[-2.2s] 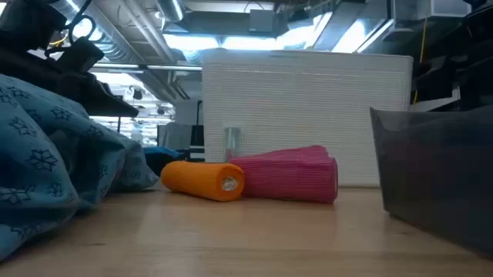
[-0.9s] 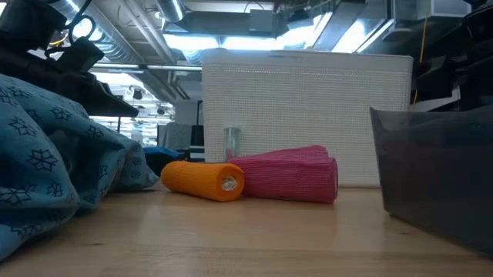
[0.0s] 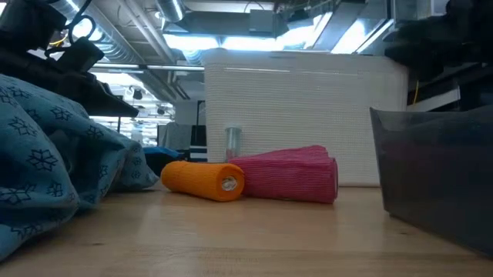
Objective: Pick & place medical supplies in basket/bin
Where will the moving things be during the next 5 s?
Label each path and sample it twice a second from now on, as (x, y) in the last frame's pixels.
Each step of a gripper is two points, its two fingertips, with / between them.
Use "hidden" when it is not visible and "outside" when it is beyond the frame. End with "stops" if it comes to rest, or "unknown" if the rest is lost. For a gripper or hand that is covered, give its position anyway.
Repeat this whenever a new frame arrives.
orange bandage roll: (203, 181) (203, 181) (203, 181) (203, 181) (203, 181) (203, 181) (203, 181) (209, 176) (250, 122) (313, 41) (386, 33)
left gripper: (136, 114)/(138, 111) (137, 112)/(138, 109) (137, 110)/(140, 107) (140, 100)/(142, 95) (152, 104)/(162, 100) (167, 117)/(189, 114) (169, 168)/(196, 160) (173, 187)/(199, 177) (213, 144)/(232, 135) (275, 81)/(287, 71) (361, 72)/(360, 61)
right gripper: (384, 52)/(401, 40) (385, 47)/(399, 25) (389, 29)/(413, 2) (389, 29)/(413, 2) (387, 32)/(413, 4) (385, 36)/(413, 7) (386, 39)/(412, 11) stops

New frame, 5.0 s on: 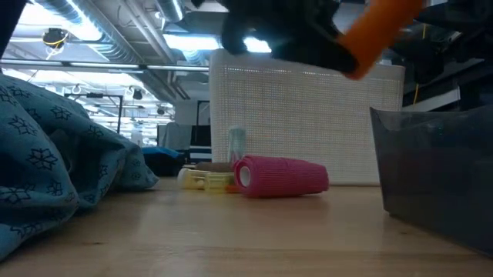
orange bandage roll: (381, 30) (464, 71) (480, 65) (491, 37) hidden hidden hidden hidden hidden hidden hidden
left gripper: (355, 69)/(355, 58) (440, 105)/(431, 89) (466, 95)/(453, 82) (491, 72)/(479, 64) (491, 49)/(467, 48) (449, 41)/(429, 41) (304, 129)/(311, 120) (264, 176)/(271, 169) (258, 178)/(267, 170) (243, 180)/(257, 170) (233, 184)/(251, 173)
right gripper: (387, 41)/(412, 15) (387, 45)/(413, 18) (388, 48)/(413, 21) stops

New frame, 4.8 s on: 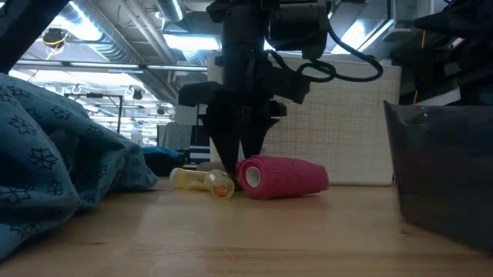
brown bandage roll: (229, 176) (229, 176) (230, 175) (261, 125) (352, 23) (410, 9) (457, 20) (481, 33) (474, 46) stops
left gripper: (233, 182)/(251, 171) (232, 187)/(250, 177) (238, 187)/(246, 177) (275, 121)/(277, 112) (363, 22)/(356, 20) (420, 0)/(411, 0) (465, 0)/(457, 0) (491, 0)/(480, 0) (491, 0)/(470, 0) stops

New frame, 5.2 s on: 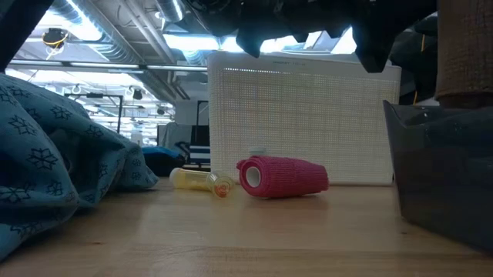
pink bandage roll: (283, 177) (283, 177) (283, 177) (283, 177) (284, 178) (288, 178) (293, 178) (310, 173) (317, 175) (323, 176) (330, 175)
clear plastic tube: (257, 166) (257, 166) (257, 166) (257, 166) (257, 166) (257, 166) (257, 166) (257, 166) (257, 166) (254, 167) (236, 171)
left gripper: (491, 0)/(468, 0) (491, 0)/(462, 0) (431, 0)/(404, 0) (294, 91)/(302, 77) (293, 165)/(287, 159) (300, 169)/(293, 162) (303, 168)/(296, 162) (317, 155)/(310, 153) (316, 133)/(317, 129) (316, 123)/(322, 116) (324, 155)/(322, 148)

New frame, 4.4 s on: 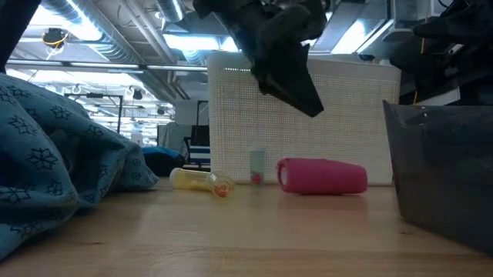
pink bandage roll: (322, 176) (329, 176) (335, 175) (362, 138) (400, 77) (422, 37) (433, 13) hidden hidden hidden hidden
clear plastic tube: (257, 166) (239, 170) (221, 174) (202, 177) (182, 179) (174, 179) stops
left gripper: (314, 116)/(322, 109) (322, 149)/(322, 141) (330, 182)/(321, 173) (354, 159)/(342, 150) (389, 99)/(375, 90) (420, 50)/(403, 44) (449, 8)/(427, 7) (465, 0)/(441, 0) (478, 0)/(452, 0) (490, 0)/(464, 0) (439, 3)/(417, 6)

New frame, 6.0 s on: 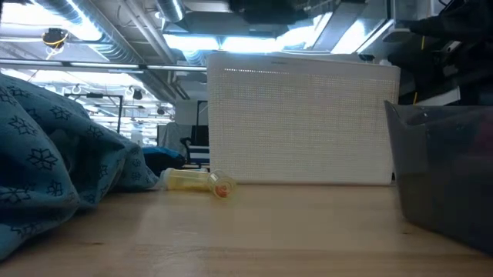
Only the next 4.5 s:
clear plastic tube: (174, 179) (174, 179) (174, 179) (174, 179) (174, 179) (174, 179) (186, 132) (222, 55) (278, 20) (312, 32)
left gripper: (304, 12)/(293, 22) (208, 88)/(196, 79) (160, 143)/(169, 138) (160, 178)/(179, 167) (163, 184)/(180, 172) (165, 186)/(177, 175) (181, 138)/(184, 129) (218, 64)/(217, 56) (272, 34)/(273, 27) (303, 47)/(303, 41)
right gripper: (387, 58)/(408, 28) (385, 58)/(407, 28) (384, 59)/(407, 30) (384, 59)/(407, 30) (384, 59)/(407, 30) (384, 59)/(407, 30) (384, 59)/(407, 30) (384, 49)/(407, 19) (382, 33)/(406, 2) (381, 31)/(403, 1)

